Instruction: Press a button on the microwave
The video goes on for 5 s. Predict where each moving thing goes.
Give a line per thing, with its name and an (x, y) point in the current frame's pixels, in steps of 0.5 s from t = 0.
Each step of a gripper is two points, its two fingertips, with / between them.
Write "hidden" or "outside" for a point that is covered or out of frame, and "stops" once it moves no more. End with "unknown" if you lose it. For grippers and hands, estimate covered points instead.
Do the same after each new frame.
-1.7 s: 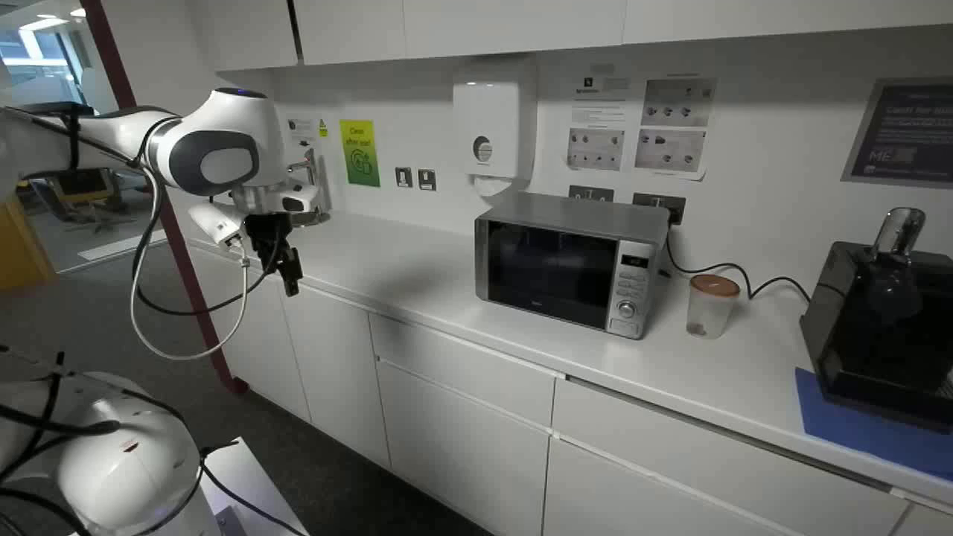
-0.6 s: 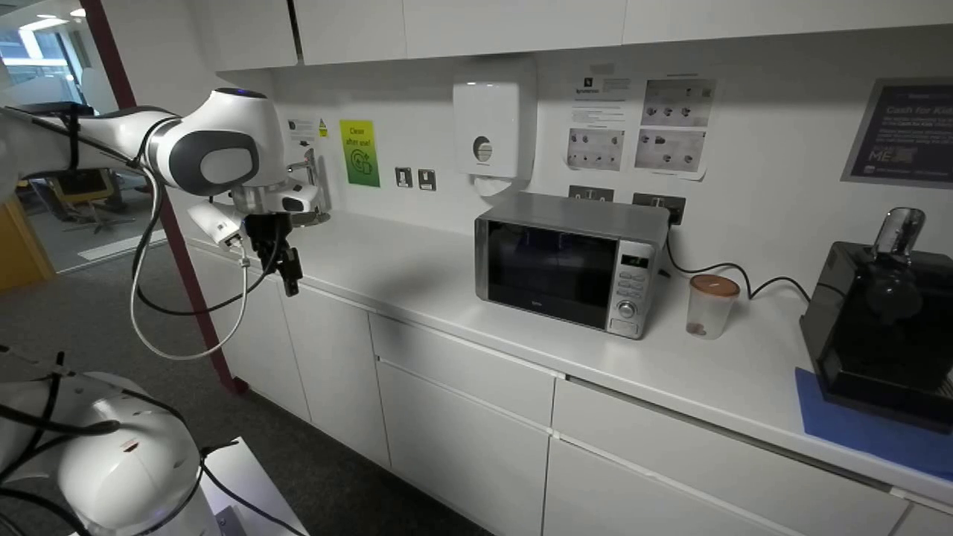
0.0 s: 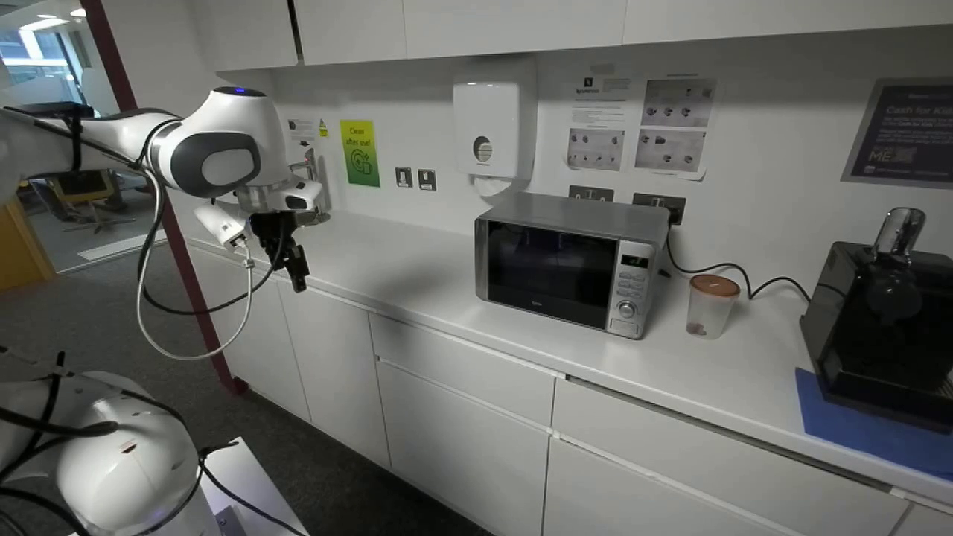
gripper: (303, 291)/(282, 271) (358, 285)/(346, 259) (405, 256)/(401, 223) (424, 243)/(423, 207) (424, 242)/(423, 207) (482, 262)/(489, 220) (542, 277)/(554, 232) (551, 278)/(562, 233) stops

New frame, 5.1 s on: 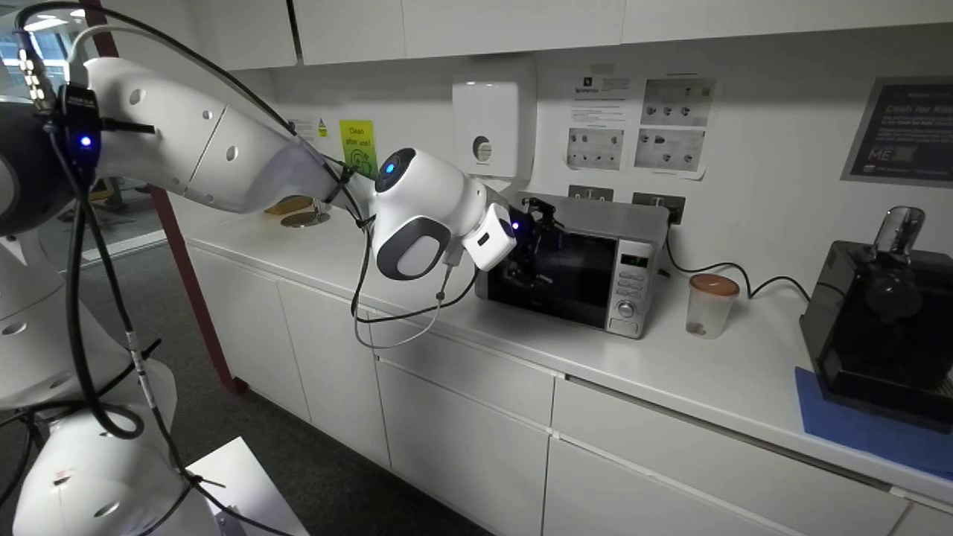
gripper: (550, 278)/(562, 233) (550, 278)/(562, 233) (550, 278)/(562, 233) (547, 256)/(554, 211) (594, 216)/(603, 165) (563, 229)/(577, 188) (541, 249)/(551, 212) (564, 252)/(570, 211) (563, 256)/(569, 215) (576, 274)/(583, 233) (602, 305)/(610, 264)

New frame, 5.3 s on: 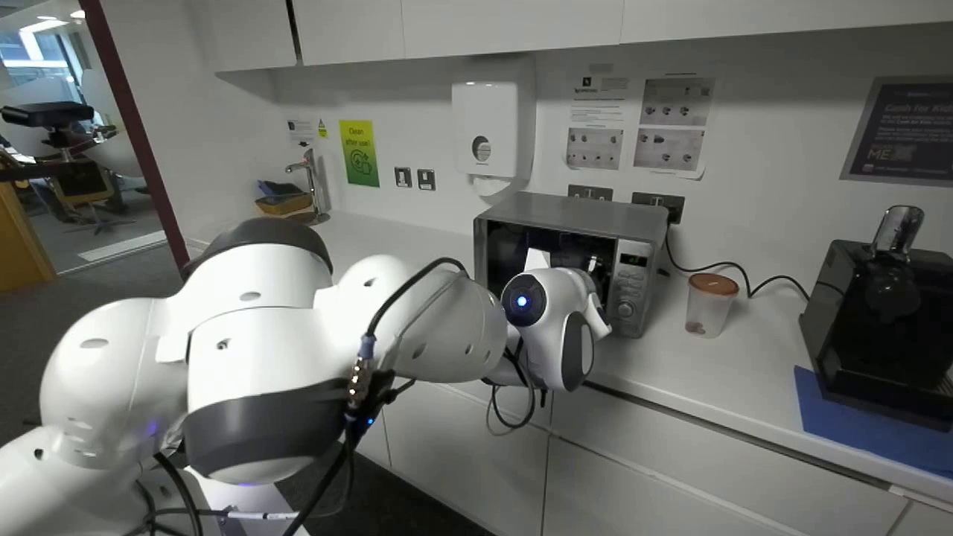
gripper: (599, 301)/(605, 273) (619, 291)/(619, 287) (624, 282)/(624, 282) (617, 273)/(617, 273) (618, 272)/(618, 272) (621, 275)/(621, 275) (620, 275)/(620, 275) (622, 274)/(622, 274) (625, 275)/(625, 275) (628, 272)/(628, 272) (608, 253)/(608, 253)

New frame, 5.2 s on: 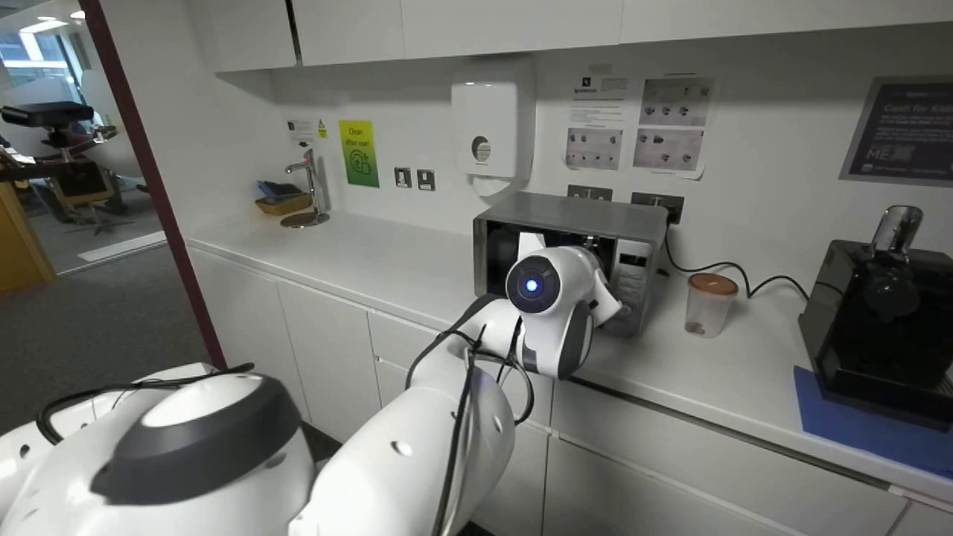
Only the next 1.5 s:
gripper: (598, 266)/(598, 266) (561, 303)/(561, 303) (531, 333)/(531, 333) (527, 349)/(530, 345)

